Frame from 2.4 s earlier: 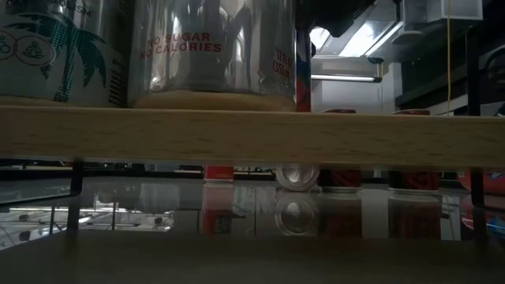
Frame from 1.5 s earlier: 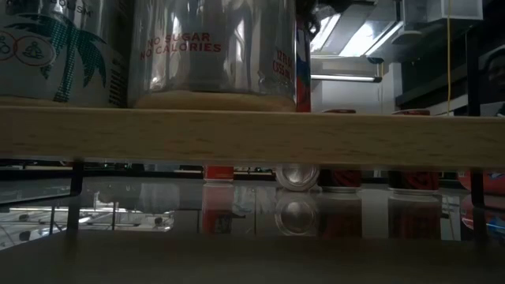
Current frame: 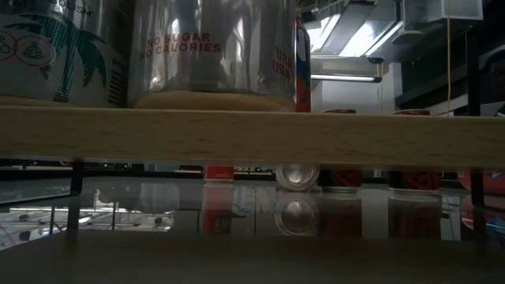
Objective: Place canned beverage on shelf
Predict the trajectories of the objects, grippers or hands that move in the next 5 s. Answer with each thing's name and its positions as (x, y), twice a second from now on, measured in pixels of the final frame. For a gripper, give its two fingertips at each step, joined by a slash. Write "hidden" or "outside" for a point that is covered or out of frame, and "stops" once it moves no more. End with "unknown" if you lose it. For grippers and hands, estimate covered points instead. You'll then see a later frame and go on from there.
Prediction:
black robot gripper: outside outside outside outside outside outside outside (342, 48)/(339, 43) (339, 91)/(333, 86) (297, 102)/(292, 96) (284, 100)/(279, 95)

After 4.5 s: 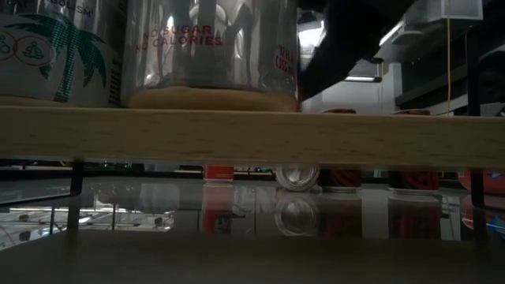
red and black soda can: (340, 151) (340, 151) (340, 151) (340, 151) (340, 151) (340, 151) (340, 151) (339, 151) (338, 151) (336, 123) (334, 57)
black robot gripper: (297, 102)/(292, 96) (284, 100)/(279, 95) (285, 92)/(280, 86) (304, 70)/(300, 65) (328, 71)/(324, 67) (334, 102)/(328, 98) (341, 121)/(329, 116) (344, 130)/(329, 125) (342, 130)/(329, 126) (337, 103)/(327, 99) (339, 32)/(320, 33)

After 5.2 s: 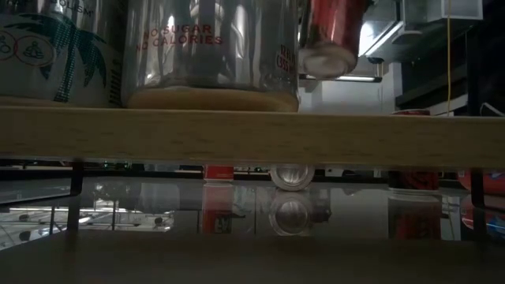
red and black soda can: (333, 30) (367, 34) (387, 49) (404, 53) (403, 57) (385, 56) (391, 56) stops

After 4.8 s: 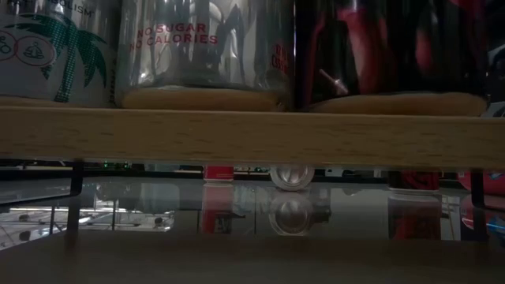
red and black soda can: (391, 56) (391, 56) (391, 56) (391, 56) (391, 56) (391, 56) (390, 56) (380, 56) (374, 56) stops
silver diet soda can: (206, 54) (206, 54) (206, 54) (206, 54) (206, 54) (206, 54) (205, 54) (200, 54) (196, 54) stops

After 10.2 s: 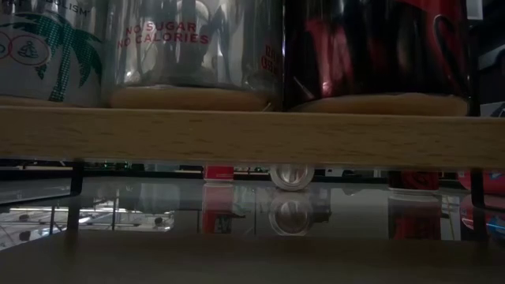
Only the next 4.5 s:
red and black soda can: (376, 56) (374, 56) (357, 56) (368, 56) stops
silver diet soda can: (193, 54) (191, 54) (179, 54) stops
white can with palm tree: (51, 52) (50, 52) (39, 52) stops

